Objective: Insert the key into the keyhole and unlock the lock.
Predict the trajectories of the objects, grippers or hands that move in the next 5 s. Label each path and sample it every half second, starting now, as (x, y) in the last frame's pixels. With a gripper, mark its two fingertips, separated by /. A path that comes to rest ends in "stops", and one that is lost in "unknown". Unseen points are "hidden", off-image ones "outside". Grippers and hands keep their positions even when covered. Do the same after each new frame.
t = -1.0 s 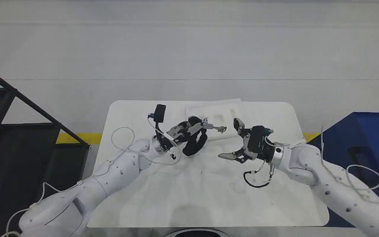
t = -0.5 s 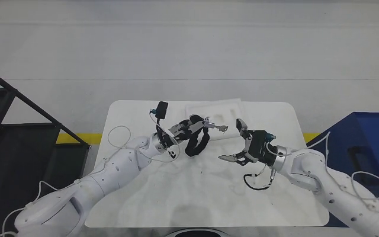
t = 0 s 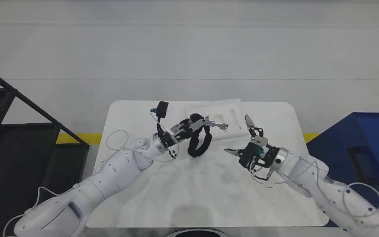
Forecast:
black fabric-covered chain lock: (201, 137) (203, 139) (204, 140) (204, 140) (205, 140) (206, 141) (207, 142) (208, 143) (211, 147) (210, 152) (209, 158)
silver key: (223, 127) (226, 129) (227, 130) (229, 130) (230, 130) (231, 131) (232, 131) (233, 130) (232, 133) (231, 142) (231, 150)
robot's left gripper: (204, 118)/(205, 120) (208, 121)/(209, 123) (207, 119)/(208, 120) (211, 122)/(211, 123) (213, 123)/(213, 124) (212, 122)/(212, 123) (213, 123)/(214, 124) (214, 125)/(214, 126) (213, 126)/(213, 127) (213, 141)/(214, 142) (211, 149)/(220, 155)
robot's right gripper: (224, 152)/(242, 117) (227, 148)/(243, 114) (228, 145)/(237, 117) (224, 135)/(227, 124) (226, 131)/(226, 130) (224, 145)/(232, 122) (226, 135)/(229, 126) (227, 131)/(227, 130) (226, 134)/(229, 129) (232, 155)/(253, 117) (235, 159)/(252, 121)

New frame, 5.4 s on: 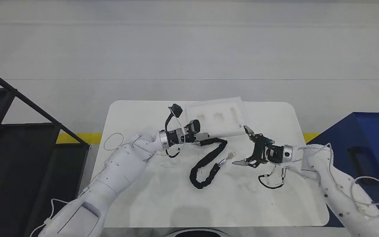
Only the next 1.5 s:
robot's left gripper: (200, 124)/(209, 136) (176, 101)/(189, 124) (165, 101)/(175, 134) (157, 99)/(167, 132)
robot's right gripper: (232, 166)/(241, 129) (230, 162)/(233, 127) (236, 155)/(237, 120) (244, 160)/(241, 123)

